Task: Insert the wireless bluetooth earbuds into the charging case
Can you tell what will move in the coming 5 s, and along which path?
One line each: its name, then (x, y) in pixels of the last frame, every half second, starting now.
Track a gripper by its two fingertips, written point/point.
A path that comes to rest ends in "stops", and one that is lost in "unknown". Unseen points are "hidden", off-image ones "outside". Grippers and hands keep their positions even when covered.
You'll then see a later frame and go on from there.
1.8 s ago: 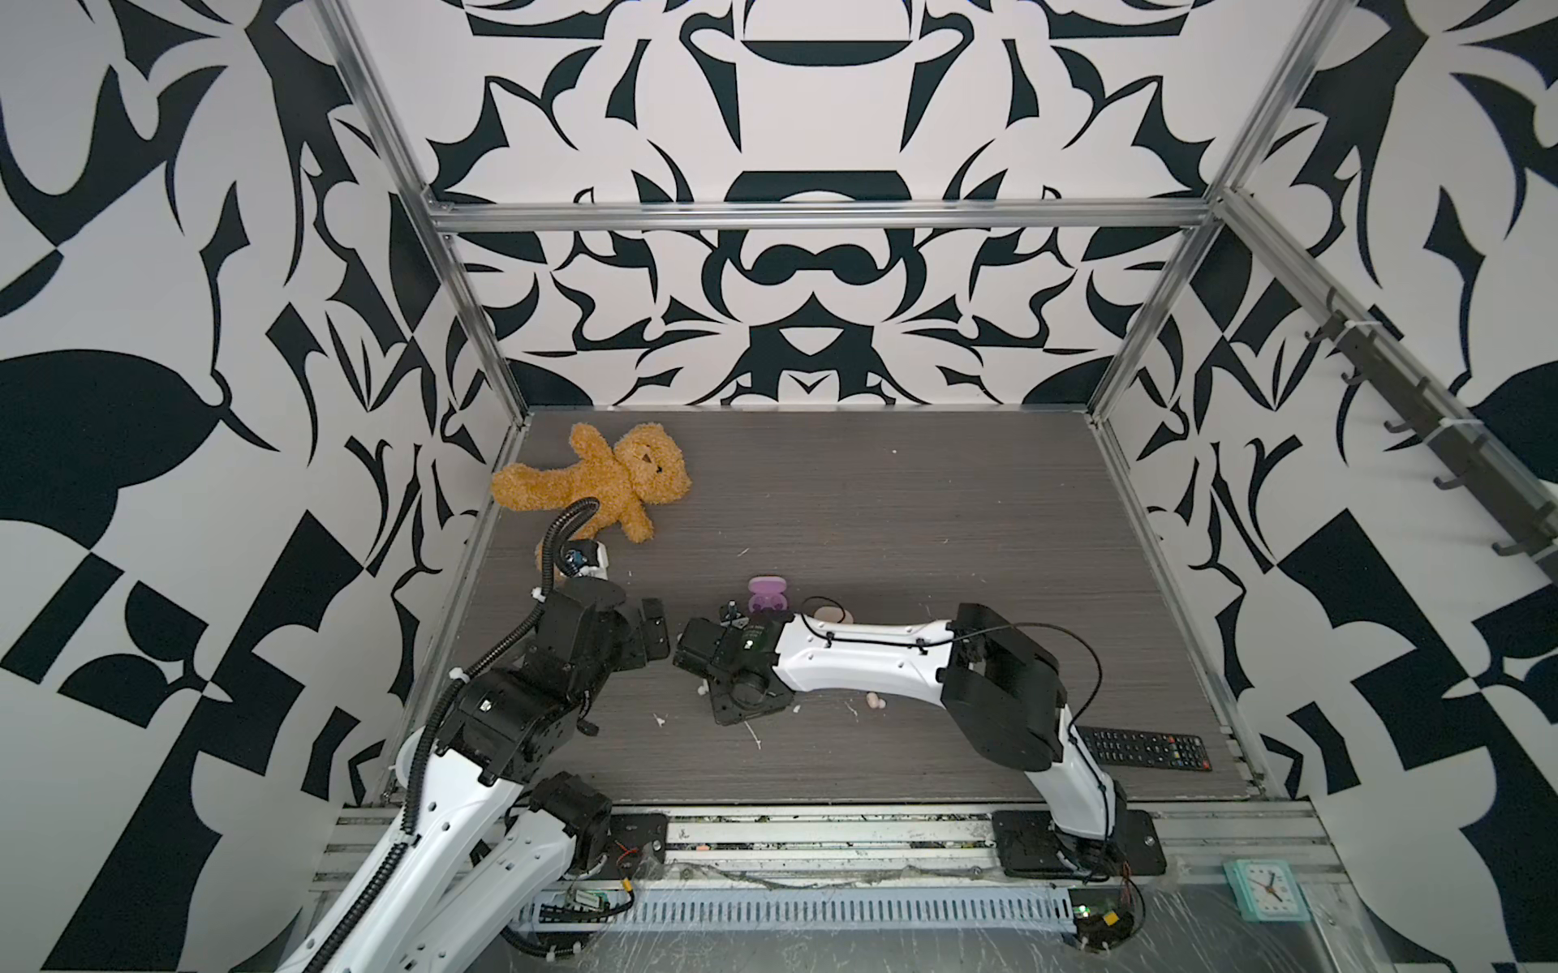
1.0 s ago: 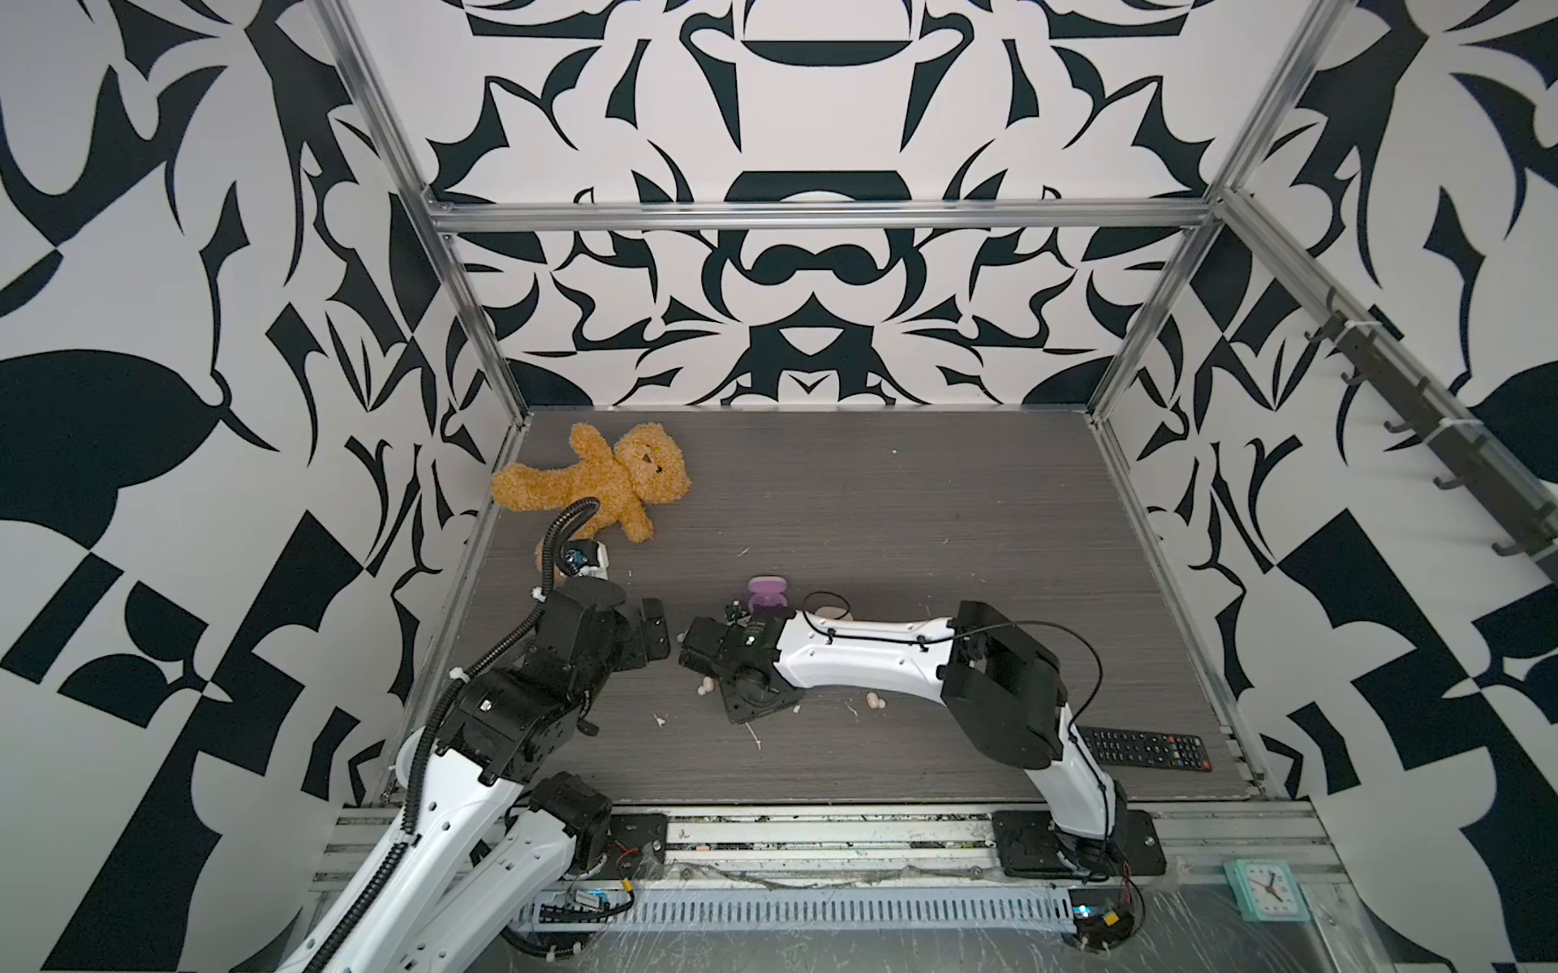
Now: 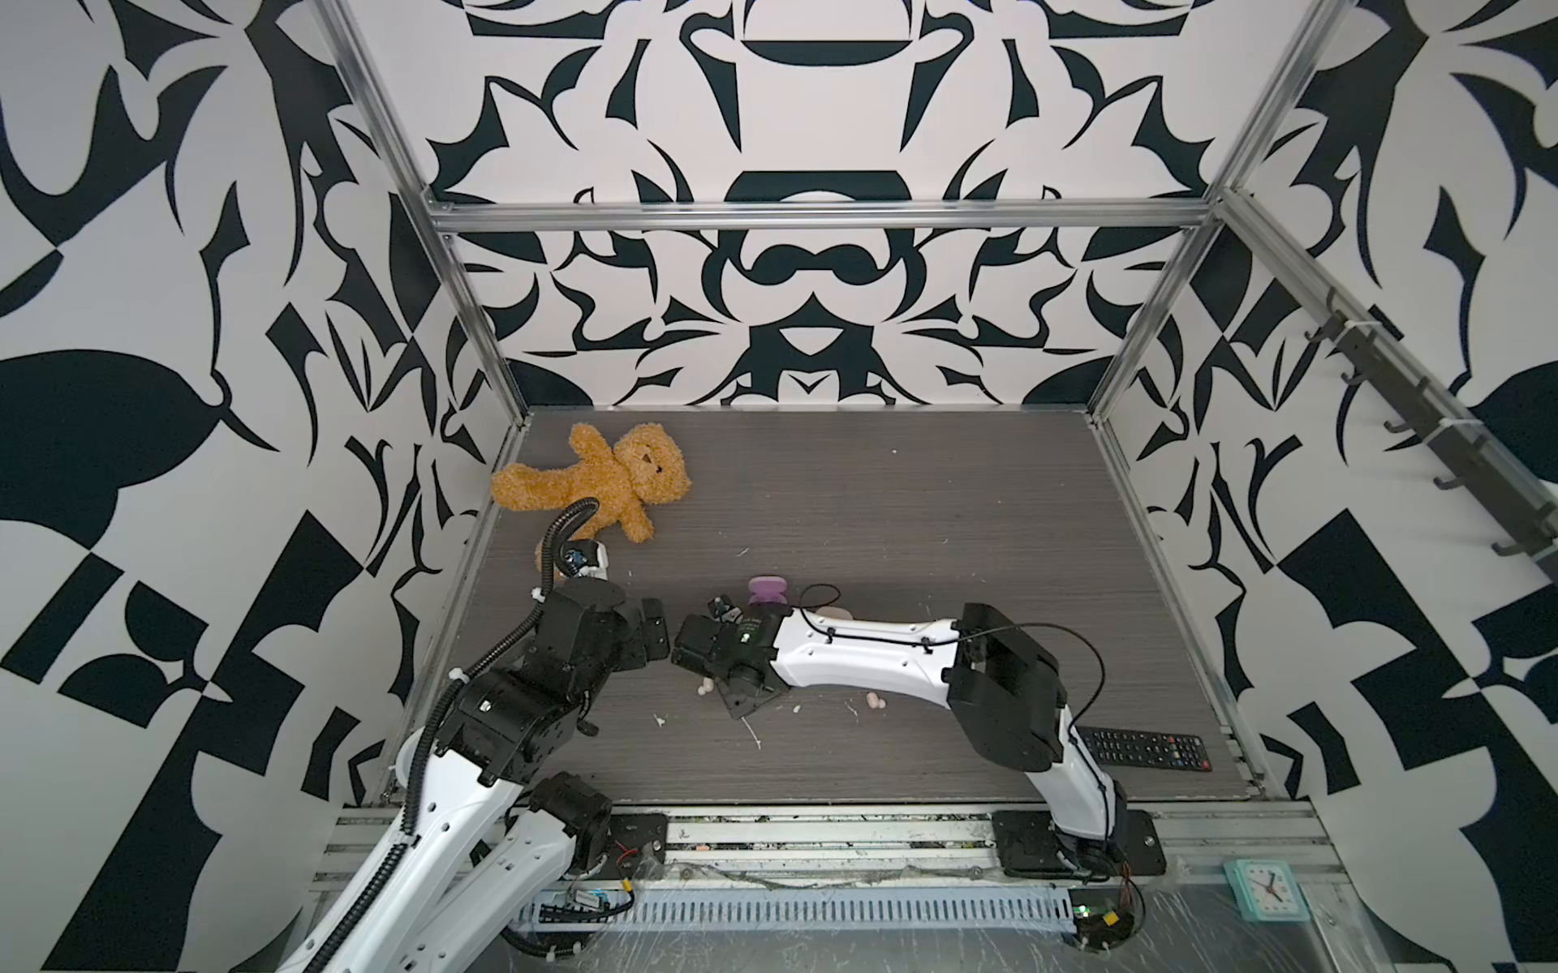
robot's right gripper: (749, 689)/(770, 677) (749, 685)/(769, 673) (751, 689)/(771, 677) (753, 690)/(771, 678) (754, 691)/(772, 680) (756, 689)/(772, 679) (760, 682)/(773, 674) (766, 674)/(780, 666) (770, 672)/(780, 666) (772, 671)/(780, 666) (774, 644)/(783, 639)

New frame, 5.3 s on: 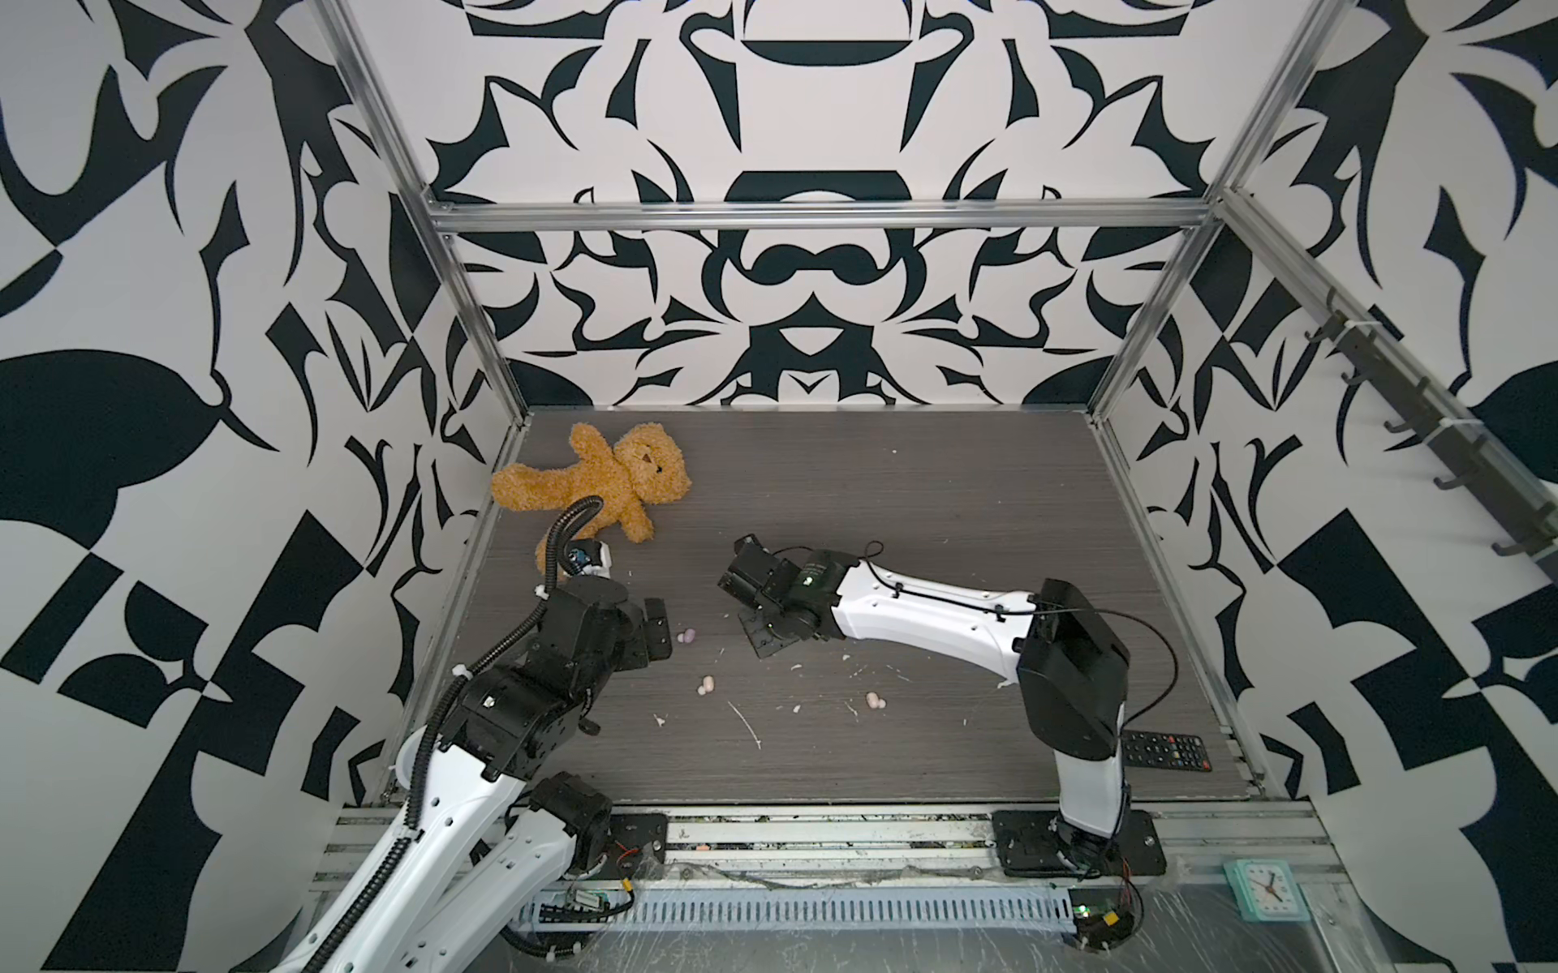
robot's right gripper: (768, 625)/(776, 620) (766, 606)/(773, 601) (756, 602)/(762, 596) (762, 596)/(769, 590) stops

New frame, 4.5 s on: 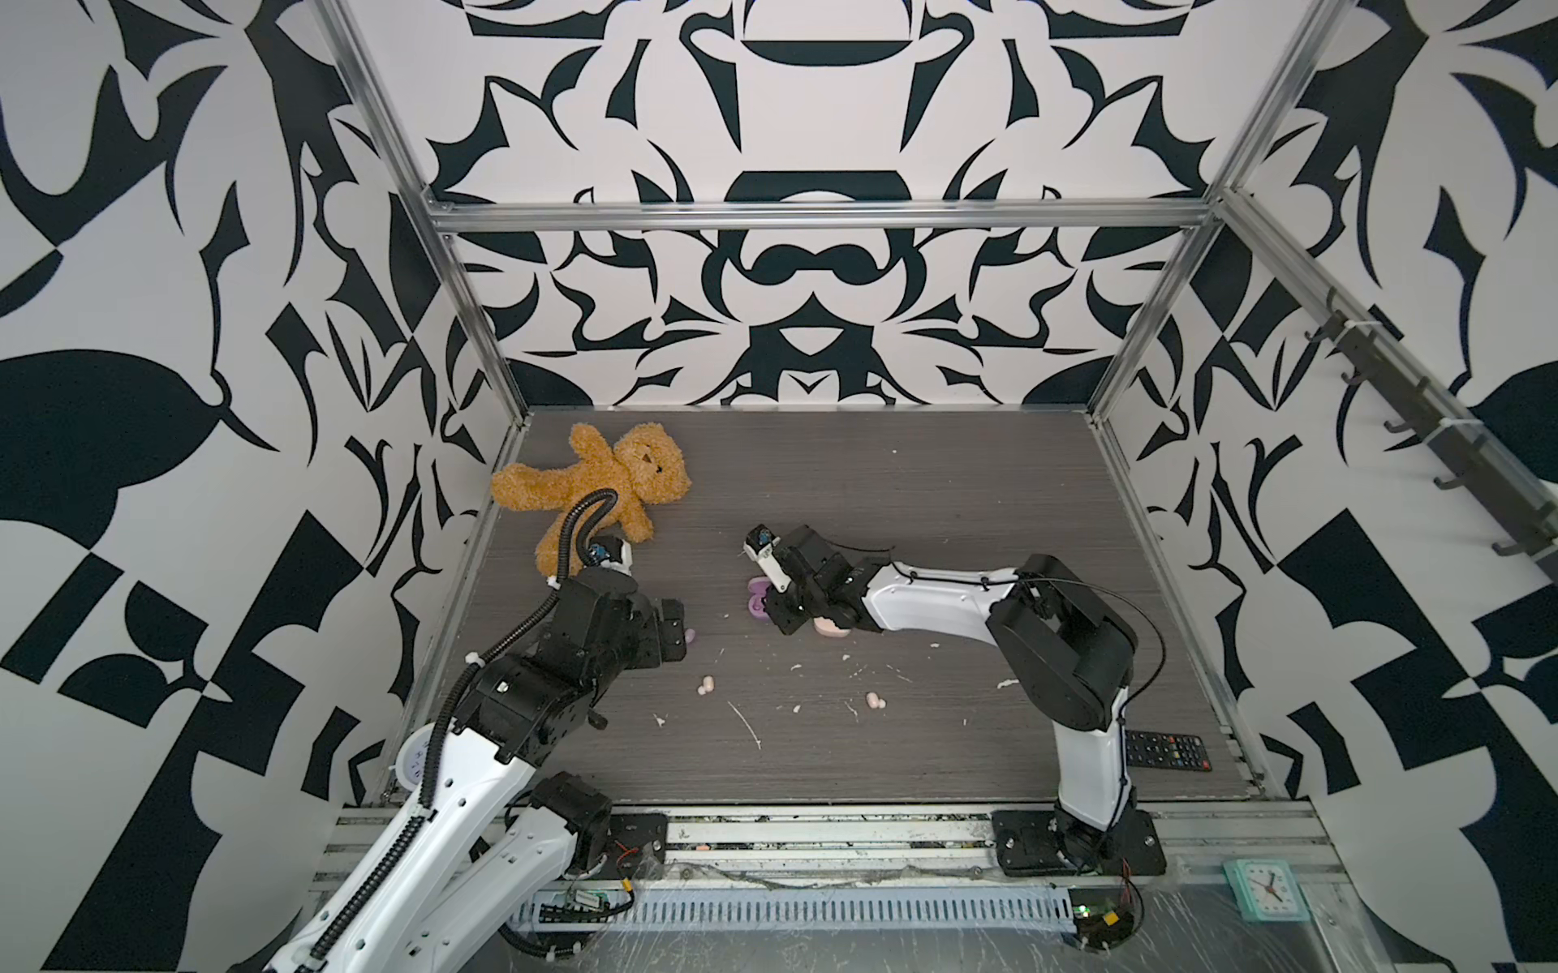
robot's right gripper: (767, 601)/(774, 595) (769, 600)/(775, 595) (769, 602)/(779, 595) (771, 603)/(782, 594) (773, 609)/(794, 595) (740, 620)/(788, 605) (695, 635)/(743, 627) (685, 637)/(730, 631) (675, 634)/(711, 628) stops

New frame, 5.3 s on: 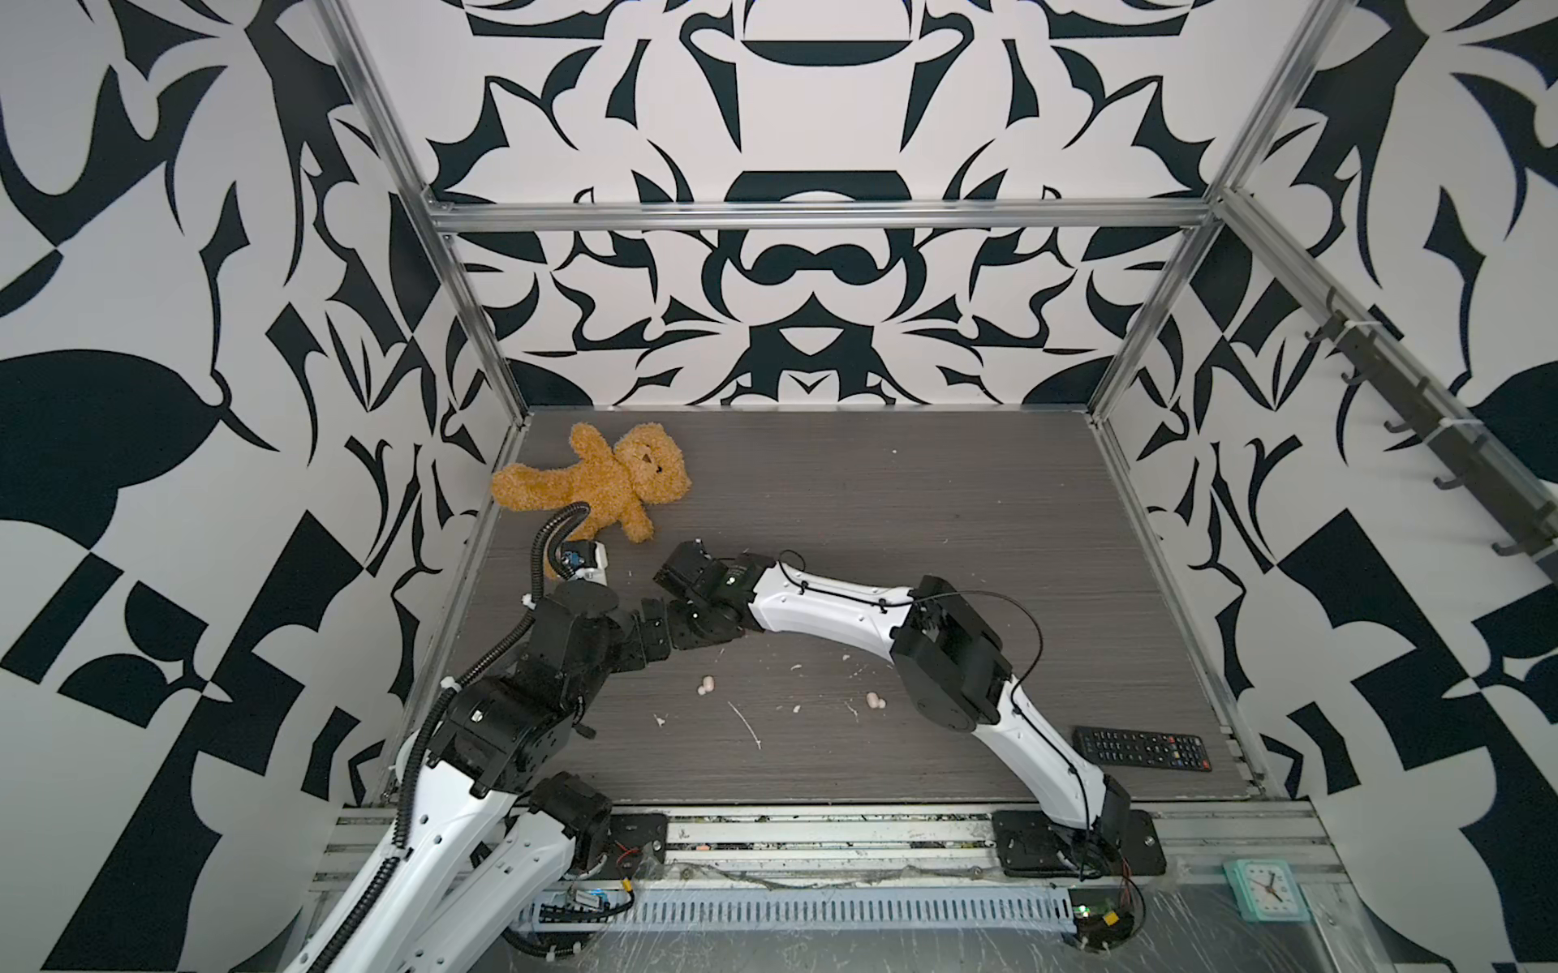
robot's right gripper: (677, 636)/(696, 632) (676, 637)/(690, 635) (676, 636)/(689, 634) (687, 632)/(697, 631) (719, 641)/(730, 640) (772, 684)/(782, 682) stops

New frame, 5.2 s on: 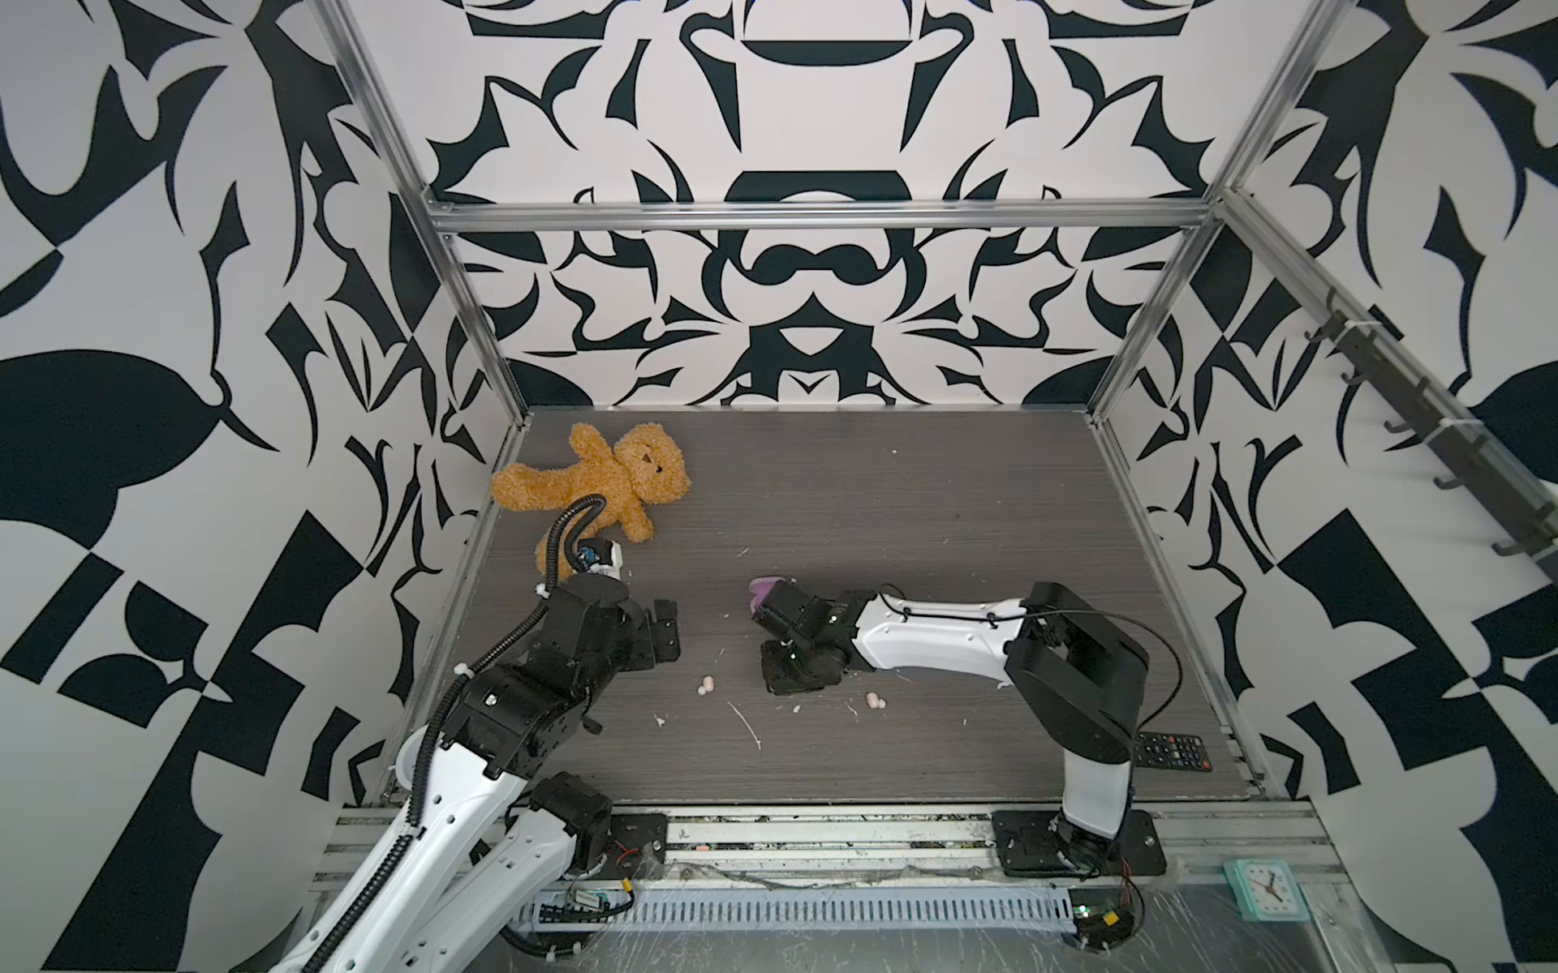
robot's right gripper: (771, 682)/(785, 681) (772, 681)/(786, 679) (766, 678)/(781, 676) (758, 674)/(774, 672) (758, 679)/(775, 676) (753, 677)/(771, 674) (744, 677)/(763, 672) stops

